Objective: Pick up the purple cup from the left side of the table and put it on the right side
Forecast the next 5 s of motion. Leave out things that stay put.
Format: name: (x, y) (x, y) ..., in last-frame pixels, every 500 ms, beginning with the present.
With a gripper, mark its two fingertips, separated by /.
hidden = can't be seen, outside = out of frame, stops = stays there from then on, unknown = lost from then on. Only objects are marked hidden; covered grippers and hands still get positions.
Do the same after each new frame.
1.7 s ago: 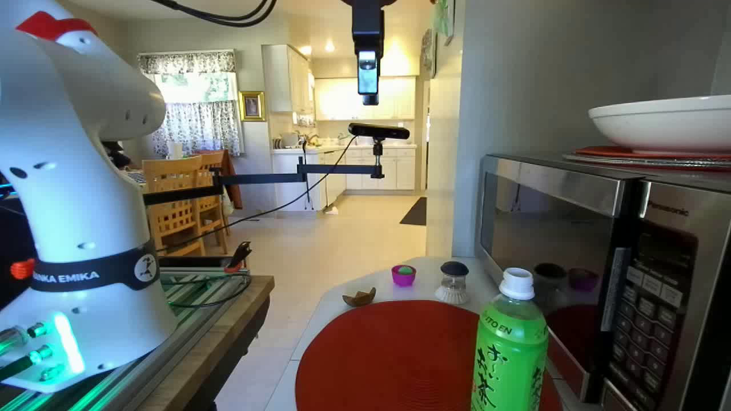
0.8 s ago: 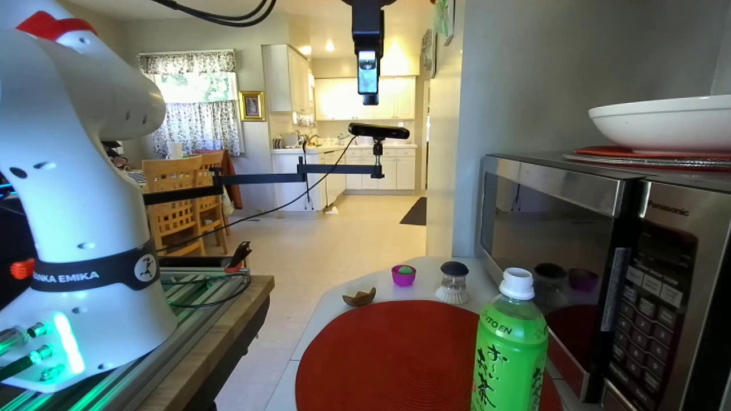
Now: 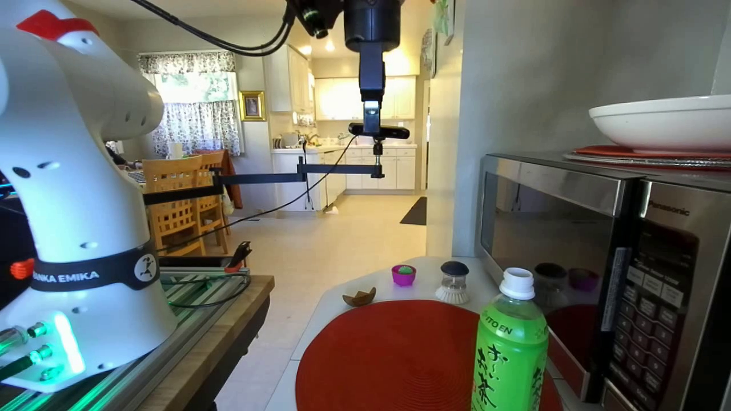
gripper: (373, 134)/(374, 135) (388, 173)/(383, 168) (388, 205)/(379, 195) (389, 212)/(378, 202) (387, 216)/(376, 206) (385, 239)/(372, 228) (392, 253)/(378, 241) (401, 266)/(384, 254) (406, 275)/(389, 262) (407, 279)/(392, 269) (408, 278)/(395, 269)

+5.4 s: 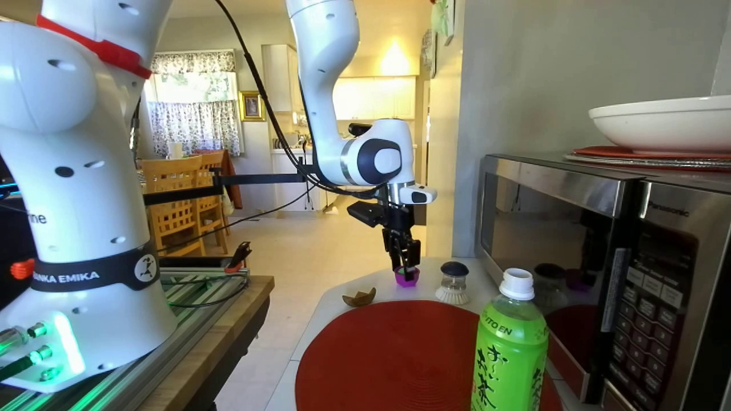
purple cup: (407, 276) (401, 272) (378, 253) (389, 276) (399, 296) hidden hidden hidden hidden hidden hidden
gripper: (409, 279)/(397, 270) (403, 273)/(391, 266) (379, 255)/(370, 248) (373, 263)/(368, 254) (392, 306)/(390, 287) (375, 375)/(381, 340) outside outside outside outside outside

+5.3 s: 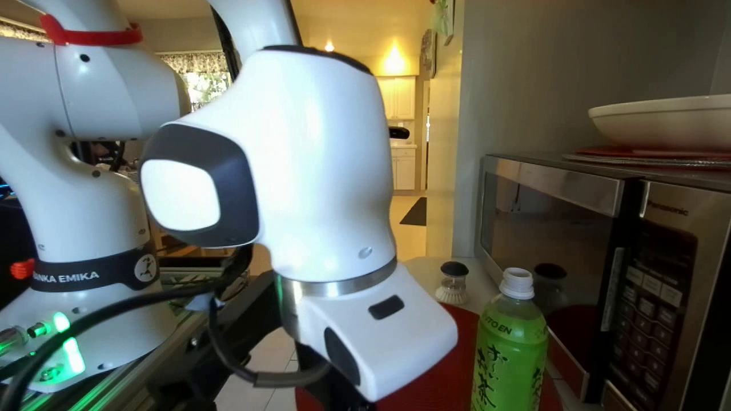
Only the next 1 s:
gripper: outside outside/(370, 363) (372, 375)/(374, 319)

